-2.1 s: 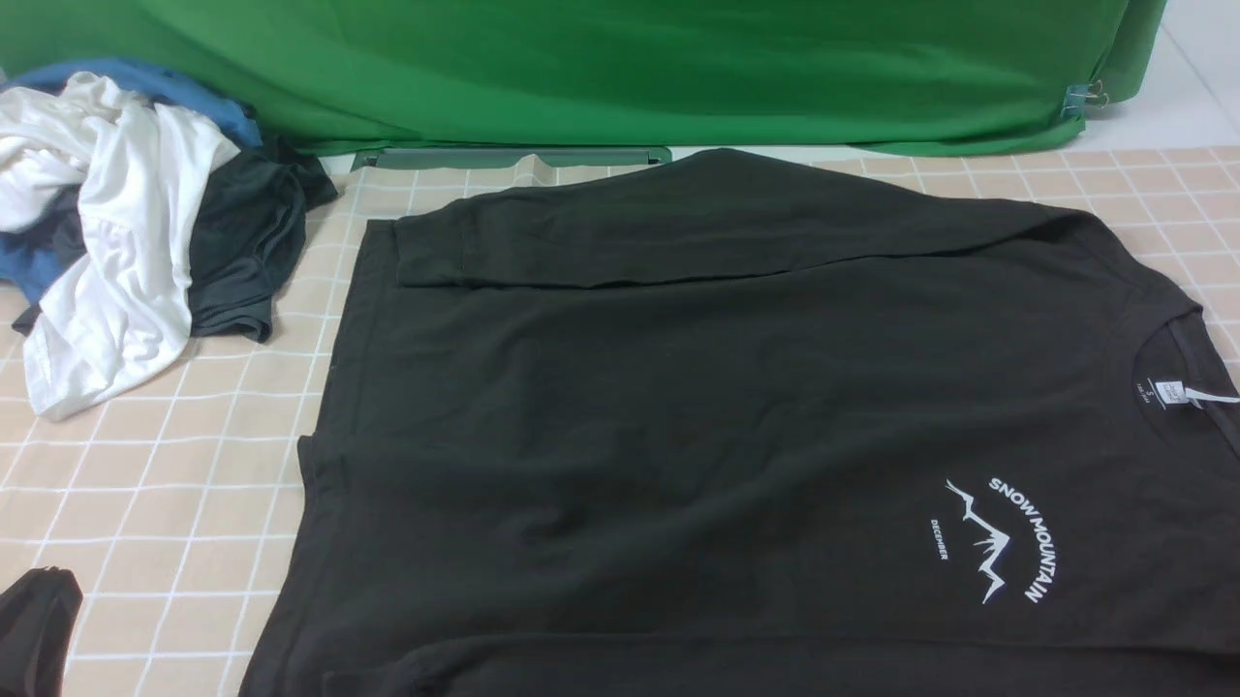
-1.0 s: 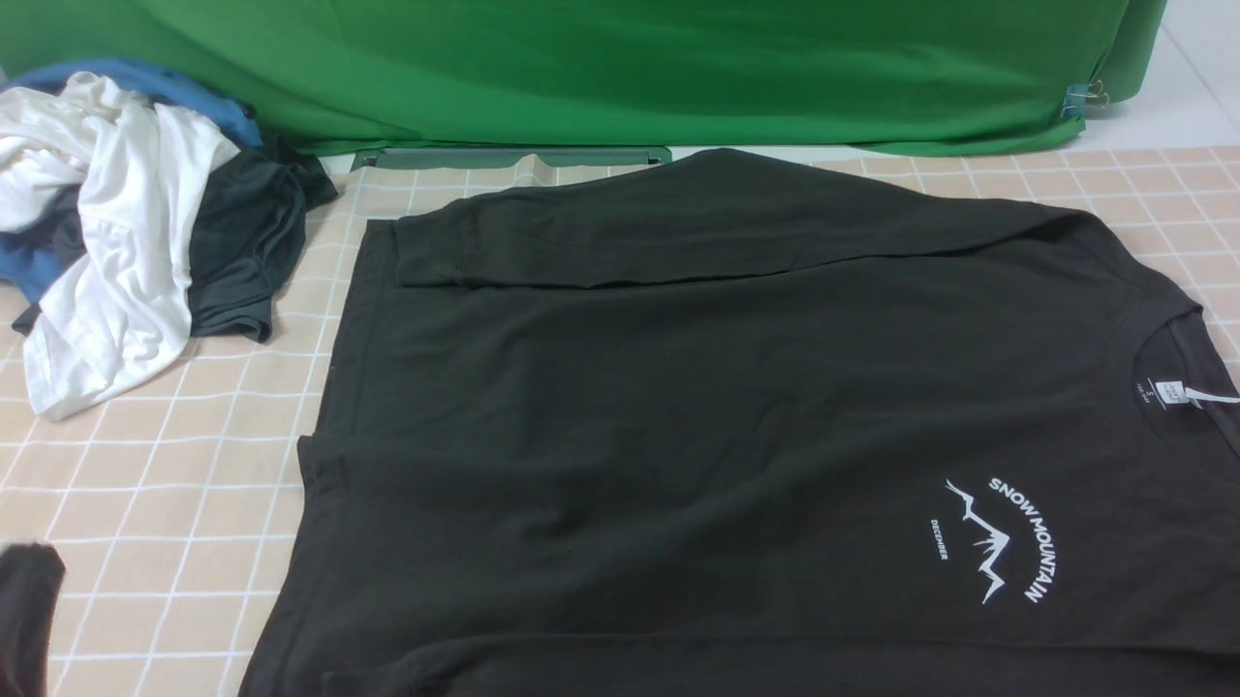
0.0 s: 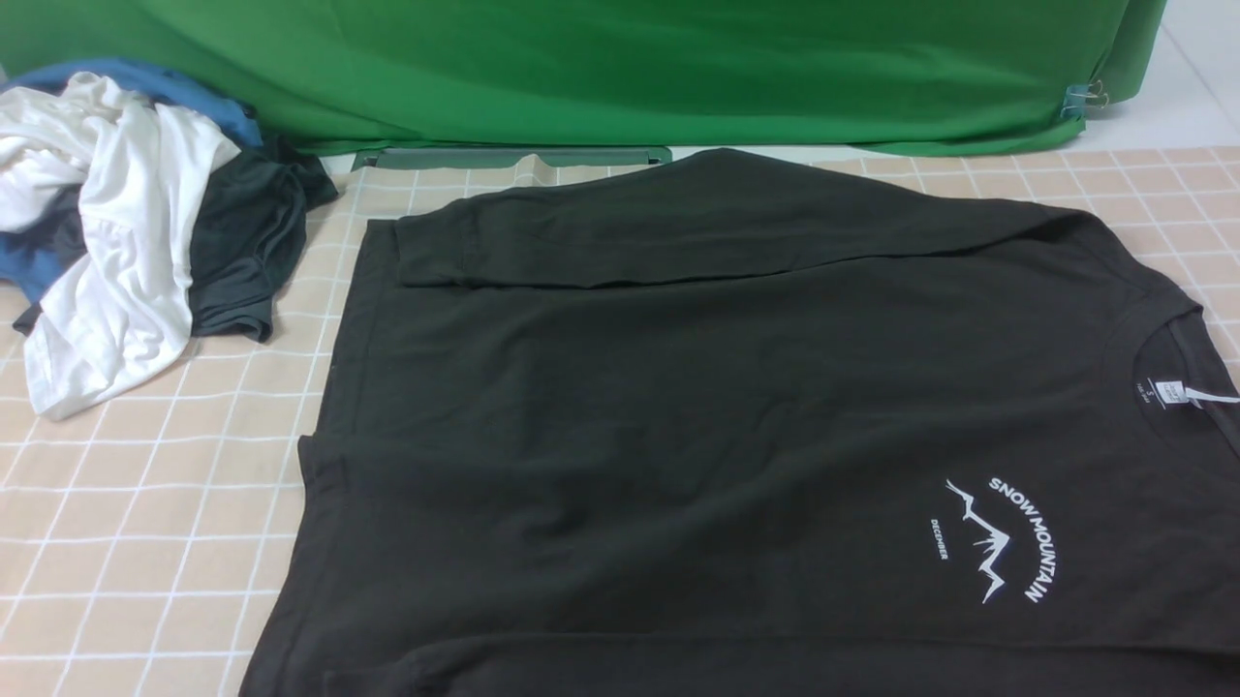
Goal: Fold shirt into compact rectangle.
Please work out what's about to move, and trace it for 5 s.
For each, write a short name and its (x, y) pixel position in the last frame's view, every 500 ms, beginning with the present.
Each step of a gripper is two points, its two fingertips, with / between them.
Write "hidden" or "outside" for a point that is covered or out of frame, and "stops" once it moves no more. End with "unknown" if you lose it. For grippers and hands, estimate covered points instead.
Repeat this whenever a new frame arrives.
robot's left gripper: outside (180, 618)/(185, 618) (324, 660)/(327, 661) (317, 678)/outside outside (381, 660)/(391, 662) outside (379, 660)/(437, 669) outside outside outside

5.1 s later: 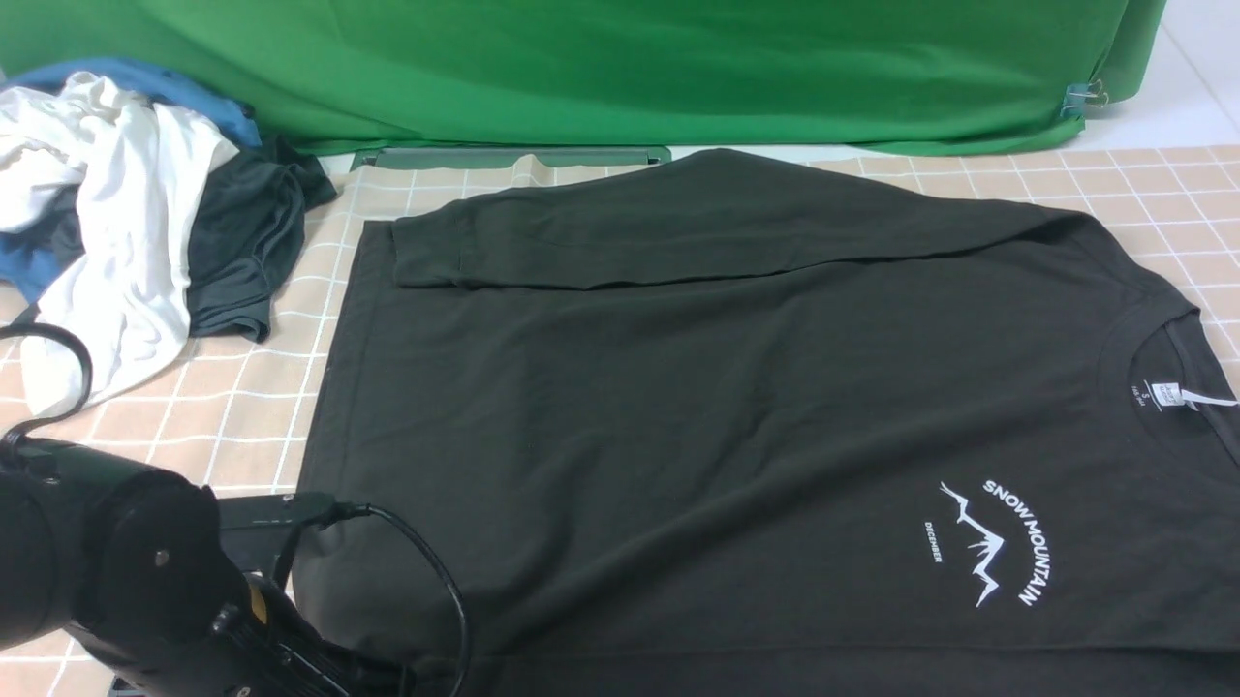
black long-sleeve shirt: (754, 463) (747, 467) (739, 472) (732, 476) (732, 476) (732, 476) (731, 473) (728, 467) stops
robot's left gripper: outside outside outside outside outside outside (338, 695)/outside (315, 397)/(322, 399) (319, 330)/(324, 331) (269, 299)/(326, 310) (349, 249)/(411, 244)

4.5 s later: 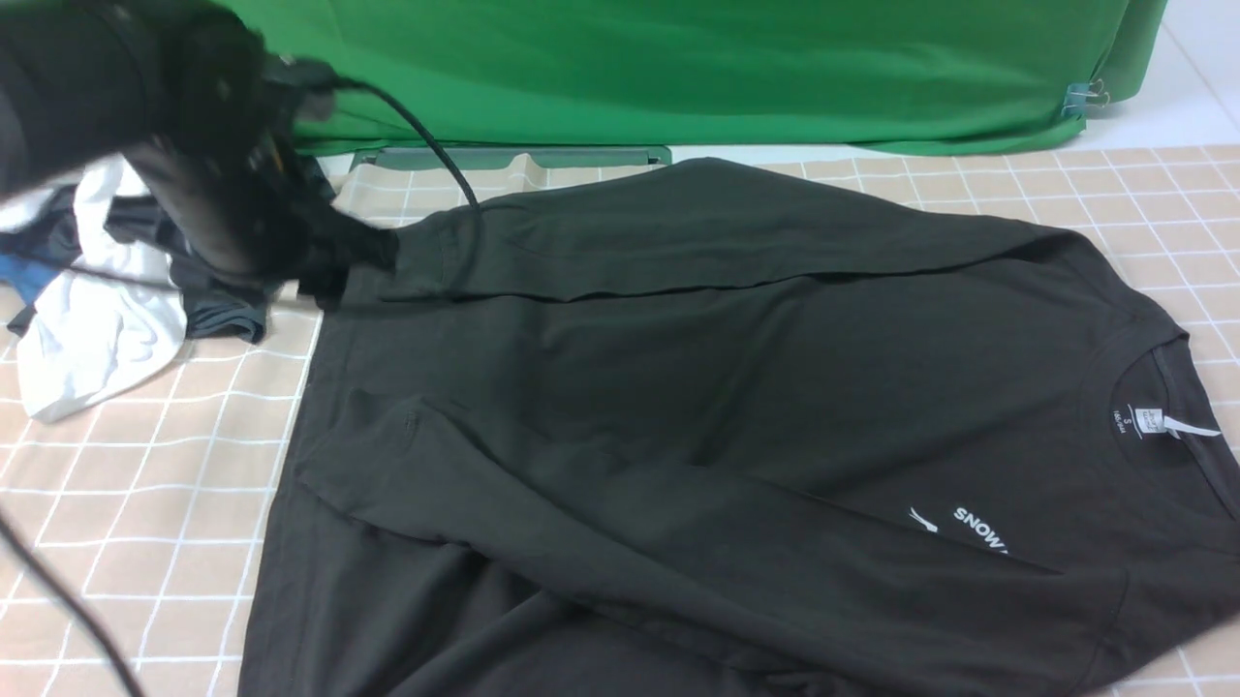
black long-sleeve shirt: (725, 461) (725, 461) (725, 461) (725, 464) (725, 470) (723, 475) (721, 478) (721, 478) (720, 479) (712, 484) (705, 490)
robot's left gripper: (265, 293)/(326, 302) (353, 253)/(415, 248) (383, 286)/(429, 282) (383, 236)/(389, 236) (320, 266)/(328, 265) (322, 433)/(331, 432) (280, 521)/(306, 520) outside outside outside outside
robot's right gripper: outside outside outside outside outside outside outside outside outside outside (1143, 608)/(1170, 591)

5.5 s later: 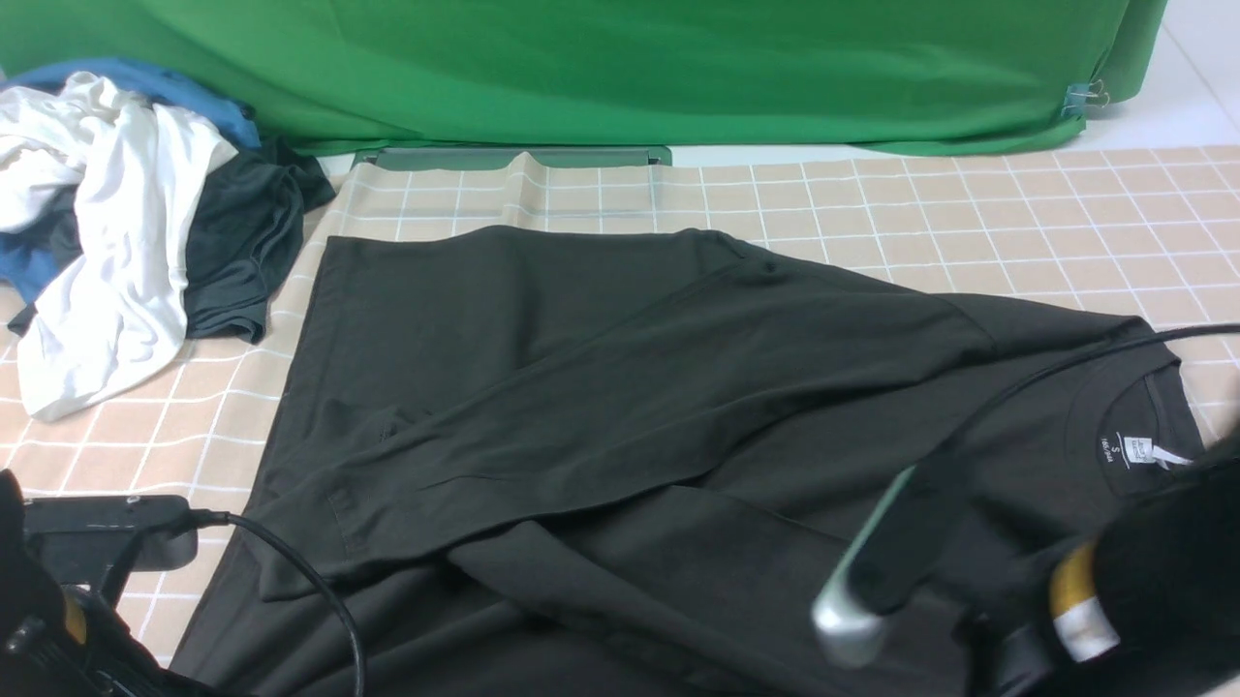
black long-sleeve shirt: (697, 494) (697, 494) (701, 476) (689, 411) (677, 346) (688, 328) stops
robot's left gripper: outside outside (171, 652)/(178, 652) (214, 391)/(221, 390) (278, 204)/(284, 203) (302, 203)/(316, 200) (333, 161)/(364, 155) (601, 258)/(603, 259) (578, 230)/(580, 230) (434, 58)/(437, 58) (271, 391)/(275, 391)
robot's right gripper: outside/(995, 690) outside outside/(981, 694) (981, 457)/(988, 446) (868, 247)/(874, 239) (797, 232)/(809, 220) (814, 123)/(834, 109) (863, 178)/(867, 175) (841, 193)/(845, 191) (996, 166)/(1001, 164) (1122, 321)/(1127, 321)

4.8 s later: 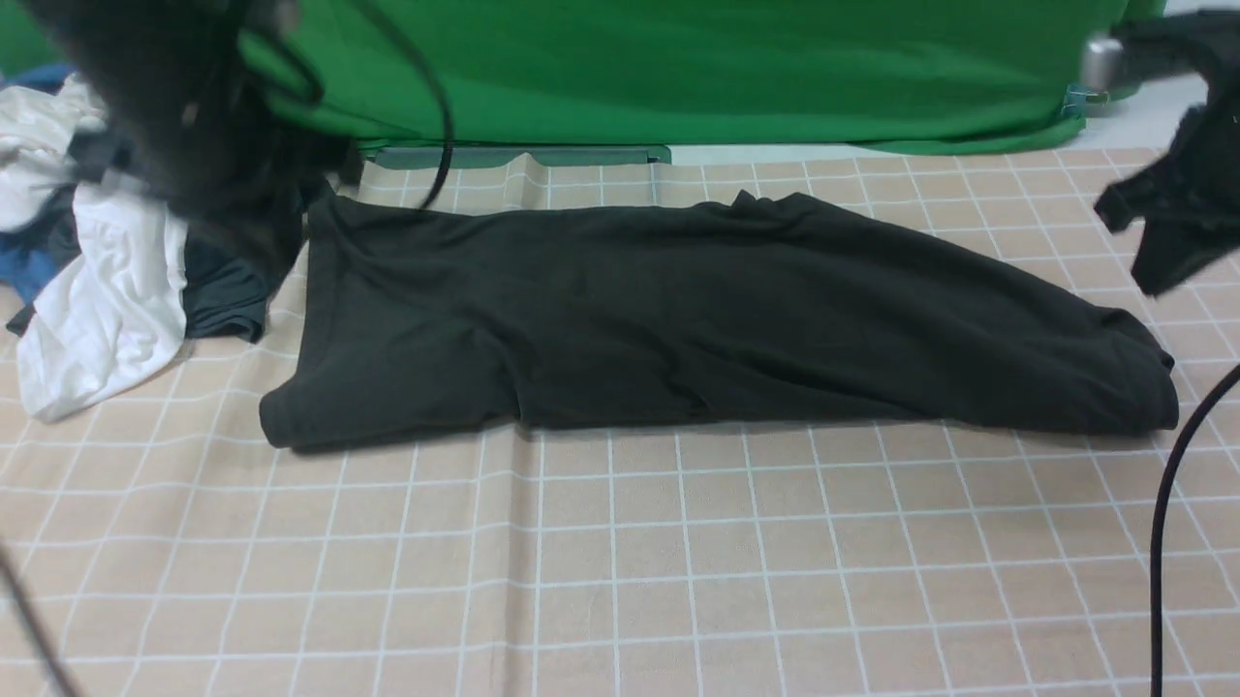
black long-sleeve shirt: (694, 323) (694, 323) (694, 323) (691, 326) (679, 331) (670, 338) (670, 339) (670, 430) (652, 502) (647, 525) (647, 525)
robot's left gripper: (289, 244)/(292, 244) (264, 401)/(308, 400) (295, 432)/(376, 428) (324, 428)/(334, 428) (280, 376)/(292, 376) (259, 389)/(271, 389) (260, 383)/(272, 384) (169, 481)/(182, 482) (139, 550)/(163, 550) (182, 421)/(260, 416) (328, 448)/(330, 447)
robot's right gripper: (1140, 278)/(1145, 277) (1093, 306)/(1097, 305) (1092, 305)/(1098, 305) (1110, 280)/(1127, 277) outside (1177, 320)/outside (1062, 407)/(1098, 409) (1222, 455)/(1232, 456) outside (1060, 360)/(1117, 354) (770, 402)/(774, 399)

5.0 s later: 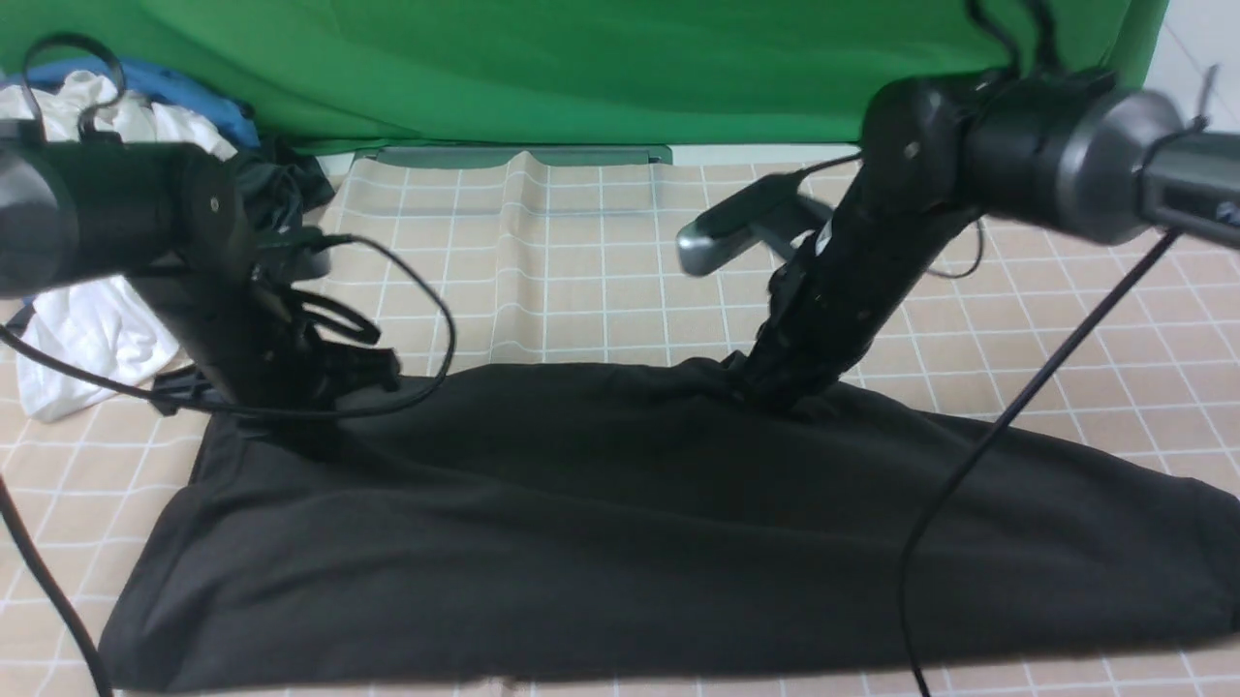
black long-sleeve shirt: (647, 525) (647, 523) (647, 523) (647, 523) (647, 523) (697, 513) (751, 507) (662, 503) (594, 510) (575, 522) (573, 519)
robot's left gripper: (328, 448)/(330, 447) (275, 460)/(278, 460) (220, 375)/(223, 375) (170, 507)/(173, 506) (153, 505)/(157, 505) (155, 515)/(159, 515) (156, 498)/(160, 497) (159, 483)/(163, 482) (162, 479)/(166, 478) (162, 479)/(166, 478) (263, 497)/(267, 496)
robot's right gripper: (770, 402)/(774, 399) (765, 348)/(770, 346) (1047, 302)/(1054, 301) (1144, 506)/(1234, 506) (1134, 543)/(1191, 543) (1238, 489)/outside outside (825, 308)/(838, 307) (471, 392)/(483, 390) (341, 454)/(414, 432) (559, 335)/(589, 306)

